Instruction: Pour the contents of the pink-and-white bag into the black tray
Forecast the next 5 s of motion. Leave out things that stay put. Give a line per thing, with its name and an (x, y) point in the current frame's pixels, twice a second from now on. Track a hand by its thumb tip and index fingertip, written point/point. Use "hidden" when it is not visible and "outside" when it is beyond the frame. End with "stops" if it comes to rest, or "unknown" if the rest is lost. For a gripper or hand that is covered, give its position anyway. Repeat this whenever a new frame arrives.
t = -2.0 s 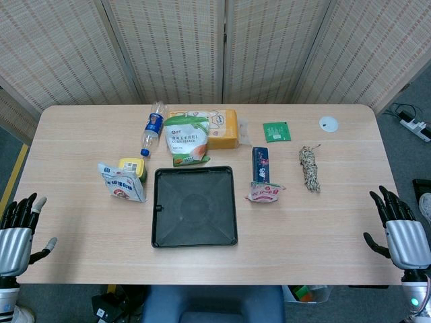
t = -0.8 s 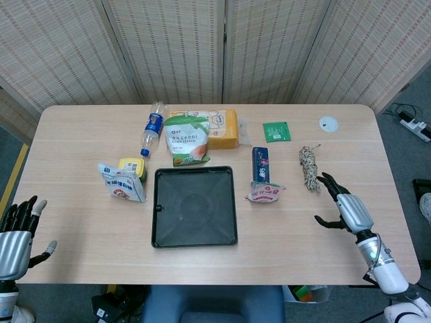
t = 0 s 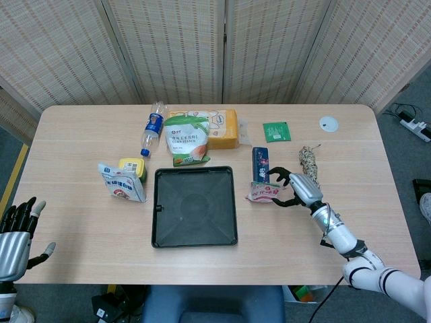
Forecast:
pink-and-white bag: (265, 192) (261, 195) (257, 188) (253, 188) (243, 194) (235, 198) stops
right robot hand: (273, 199)/(268, 173) (259, 195)/(259, 180) (259, 184)/(262, 172) (253, 186)/(257, 174) (243, 191)/(237, 175) (233, 196)/(231, 171) (246, 215)/(244, 180) (251, 224)/(251, 185) (244, 219)/(244, 182) (241, 216)/(240, 182) (240, 214)/(240, 187)

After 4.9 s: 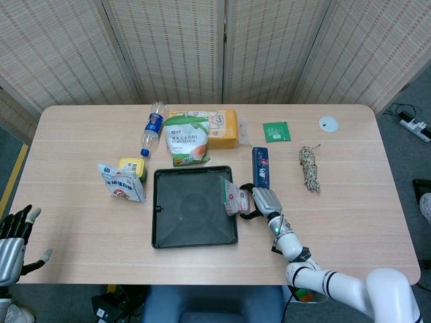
pink-and-white bag: (235, 198) (234, 196) (233, 191) (220, 186) (215, 185) (215, 183) (218, 182) (220, 180) (224, 183) (232, 185) (240, 190)
right robot hand: (240, 215)/(240, 187) (240, 211)/(240, 185) (241, 204)/(238, 178) (238, 194)/(227, 167) (234, 190)/(222, 164) (233, 189)/(223, 164) (232, 188)/(223, 164) (233, 188)/(225, 164) (234, 194)/(232, 170) (235, 200)/(239, 176) (239, 205)/(244, 182)

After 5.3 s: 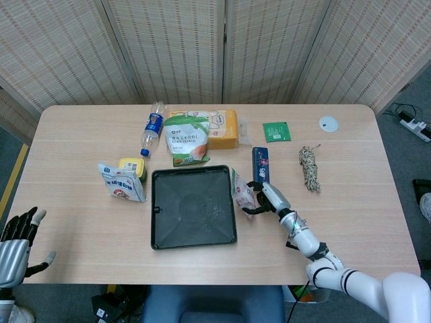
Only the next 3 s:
pink-and-white bag: (243, 193) (239, 196) (238, 197) (242, 196) (251, 195) (257, 193) (259, 193)
left robot hand: (55, 252)/(44, 211) (55, 252)/(45, 211) (57, 252)/(47, 210) (59, 250)/(50, 209) (63, 249)/(55, 207) (68, 246)/(60, 205) (71, 243)/(64, 202)
right robot hand: (242, 209)/(247, 184) (239, 211)/(242, 186) (240, 211)/(239, 185) (248, 209)/(242, 180) (262, 207)/(257, 177) (282, 207)/(278, 175) (315, 209)/(312, 176)

